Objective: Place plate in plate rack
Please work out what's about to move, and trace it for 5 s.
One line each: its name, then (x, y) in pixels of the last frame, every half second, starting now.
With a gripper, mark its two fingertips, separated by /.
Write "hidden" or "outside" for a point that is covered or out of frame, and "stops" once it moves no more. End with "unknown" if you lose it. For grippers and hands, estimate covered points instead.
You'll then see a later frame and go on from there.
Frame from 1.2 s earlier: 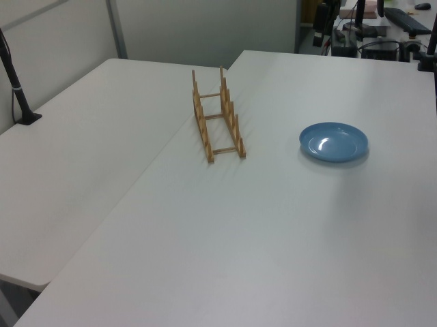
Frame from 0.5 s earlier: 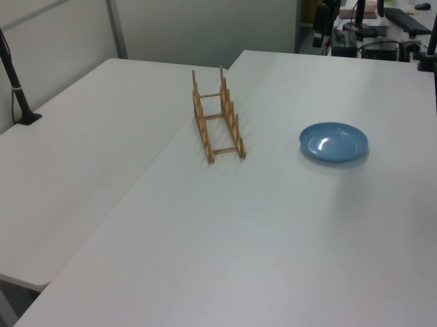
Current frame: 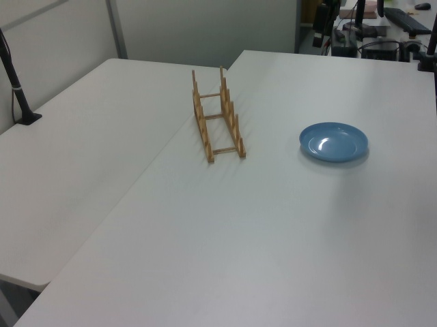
blue plate: (334, 142) (334, 142) (334, 142) (334, 142) (334, 141) (333, 141) (313, 138) (300, 115) (279, 81) (252, 61) (228, 72)
gripper: (326, 36)/(317, 47) (326, 38)/(326, 50) (332, 62)/(330, 76) (333, 96)/(330, 110) (337, 115)/(332, 129) (333, 127)/(330, 133) (323, 125)/(322, 127) (313, 97)/(312, 98) (293, 58)/(292, 58) (266, 32)/(265, 33) (243, 44)/(243, 46)

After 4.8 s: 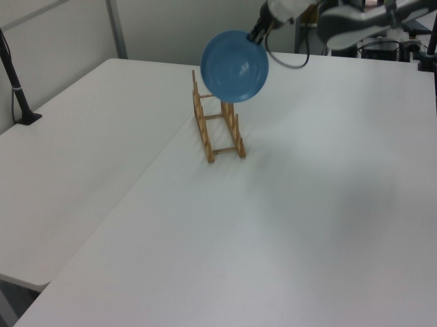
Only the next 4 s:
blue plate: (234, 66) (218, 81) (214, 97) (219, 108) stops
gripper: (250, 38)/(249, 39) (237, 54)/(236, 55) (231, 71)/(230, 72) (232, 71)/(227, 82) (239, 41)/(219, 60) (271, 35)/(245, 40) (326, 37)/(294, 40) (329, 43)/(306, 51) (325, 36)/(316, 48)

